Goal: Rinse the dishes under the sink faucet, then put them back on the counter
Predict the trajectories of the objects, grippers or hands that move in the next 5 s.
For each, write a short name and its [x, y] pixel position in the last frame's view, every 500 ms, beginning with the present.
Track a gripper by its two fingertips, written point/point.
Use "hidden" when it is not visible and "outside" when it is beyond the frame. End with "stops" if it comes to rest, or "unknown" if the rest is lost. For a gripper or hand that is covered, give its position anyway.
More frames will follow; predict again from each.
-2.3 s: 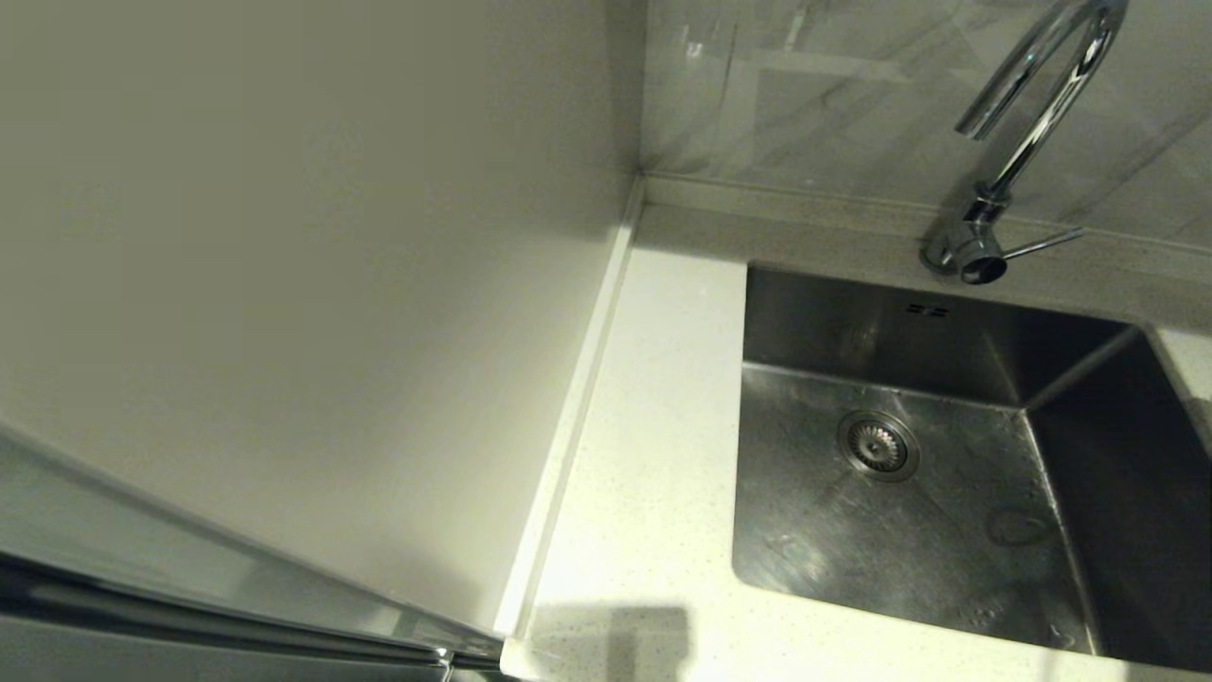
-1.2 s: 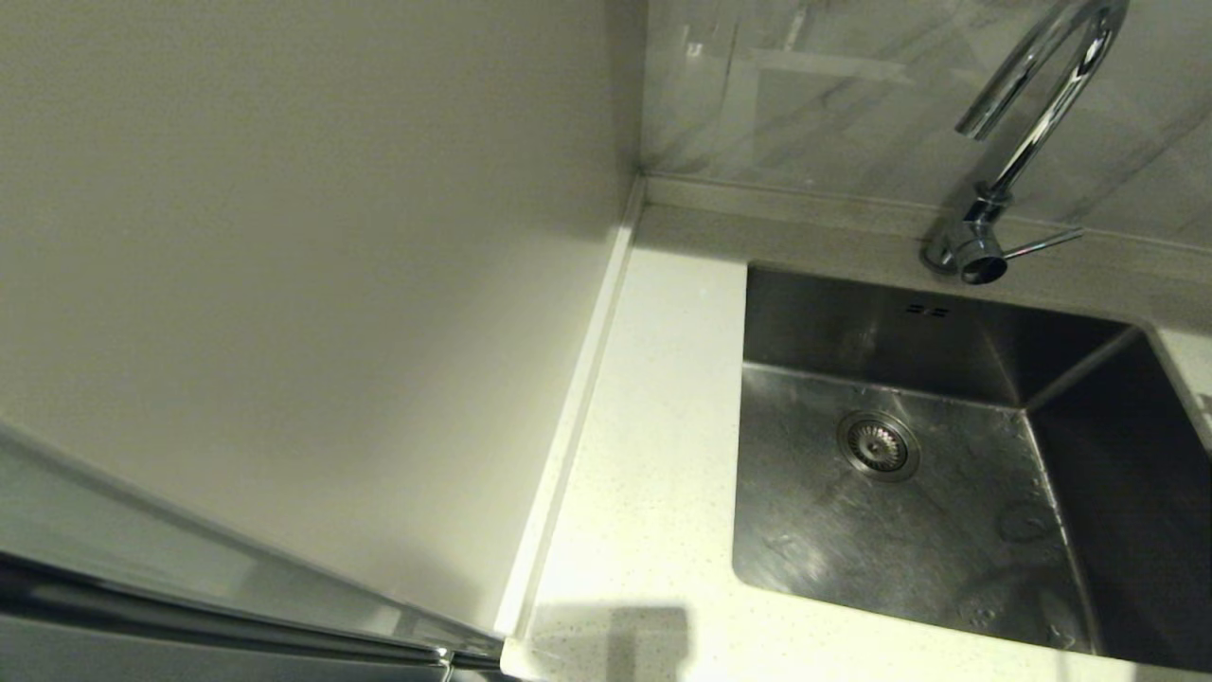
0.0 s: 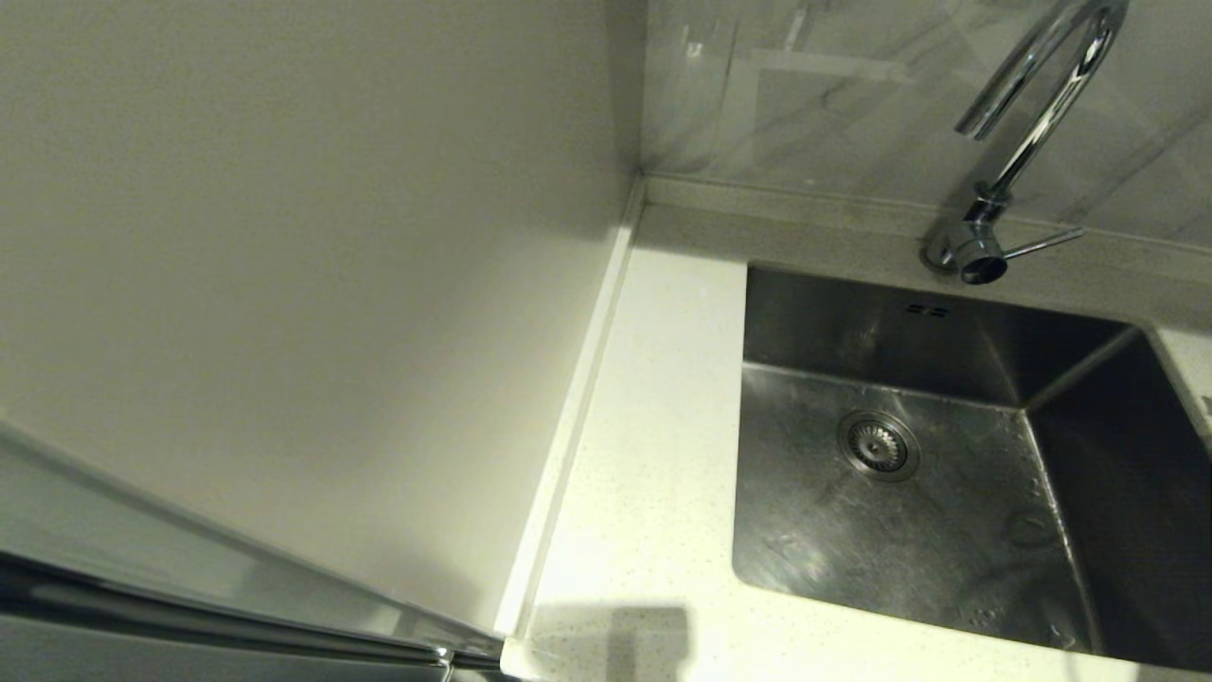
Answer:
light blue bowl: hidden hidden hidden hidden hidden hidden [1192, 420] [1132, 433] [1071, 444] [1021, 449] [995, 452]
robot's right gripper: outside outside outside outside outside outside [1155, 404]/[1158, 404] [1076, 434]/[1078, 434] [1010, 442]/[1012, 442] [966, 454]/[968, 453] [947, 453]/[949, 453]

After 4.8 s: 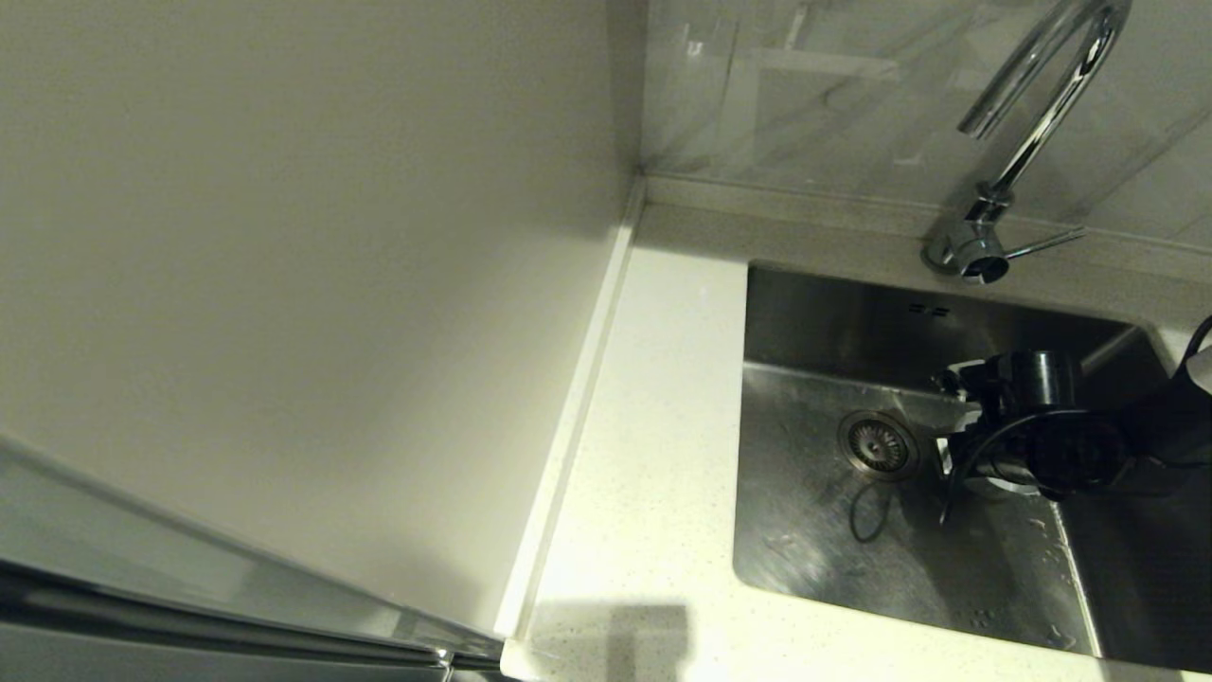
robot's right gripper: [954, 454]/[955, 454] [944, 452]/[946, 451] [925, 450]/[962, 446] [929, 438]/[992, 432] [976, 412]/[1064, 410] [1132, 379]/outside outside outside outside outside outside

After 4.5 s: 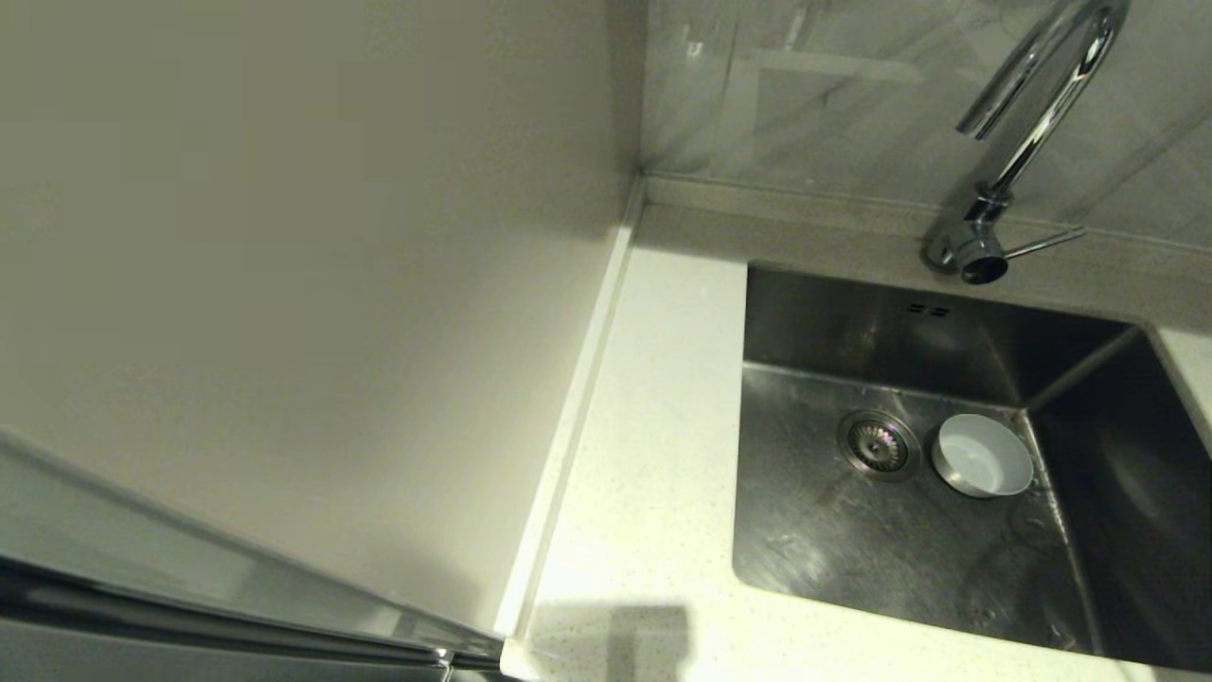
white bowl: hidden hidden hidden [1201, 484] [1098, 523] [1012, 514] [962, 515] [941, 521] stops
robot's right gripper: outside outside outside [1148, 461]/[1151, 462] [1036, 506]/[1039, 507] [950, 507]/[952, 507] [899, 515]/[901, 515] [884, 521]/[886, 521] [883, 525]/[888, 525] [872, 516]/[924, 516] [900, 487]/[977, 491]

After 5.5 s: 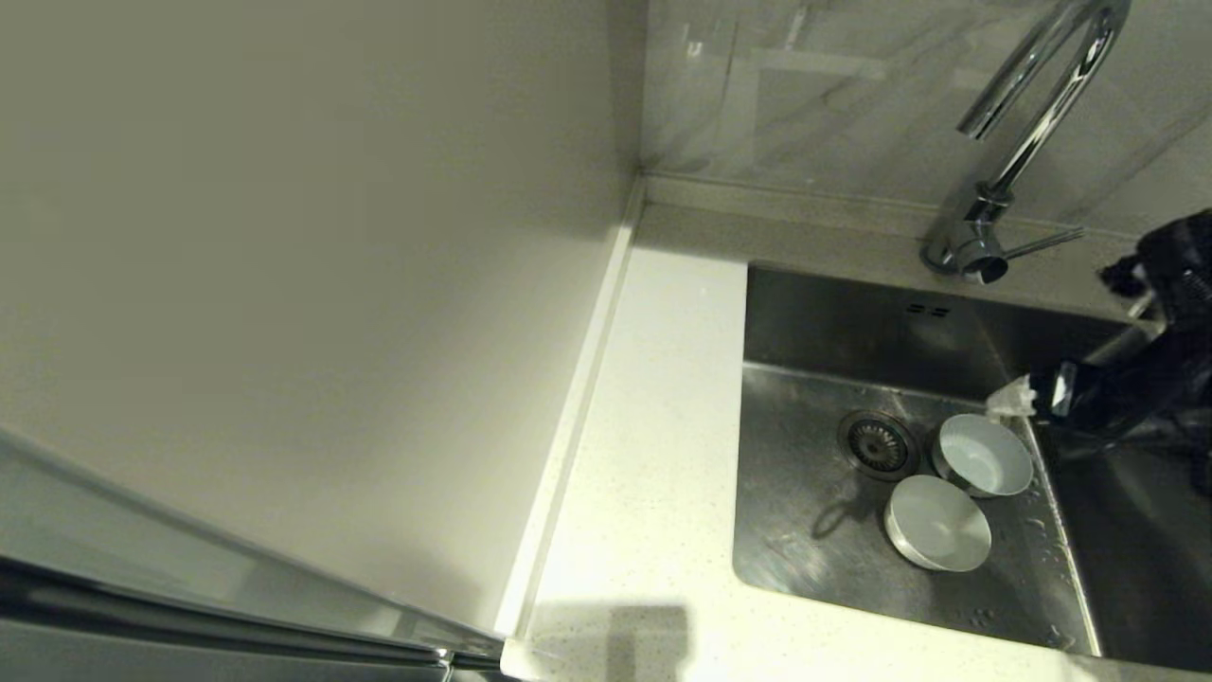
robot's right gripper: [996, 411]/[1105, 437] outside outside outside outside outside outside outside outside outside outside

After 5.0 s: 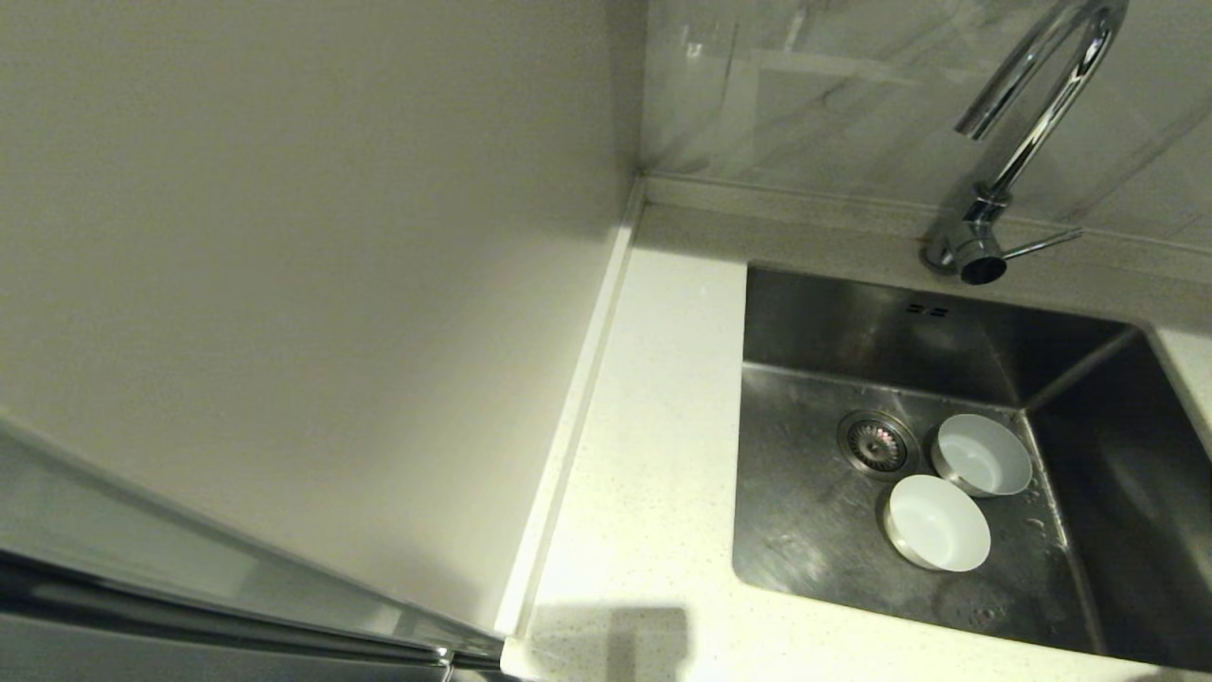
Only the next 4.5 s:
pink bowl: hidden [1210, 474] [1139, 487] [1063, 501] [1034, 533] [1032, 547] [1022, 546] stops
robot's right gripper: outside outside [1074, 451]/[1077, 451] [996, 485]/[999, 485] [973, 520]/[975, 520] [970, 533]/[972, 533] [955, 525]/[997, 529] [961, 492]/[1040, 503] [1015, 460]/[1124, 478] [1132, 384]/[1140, 385]

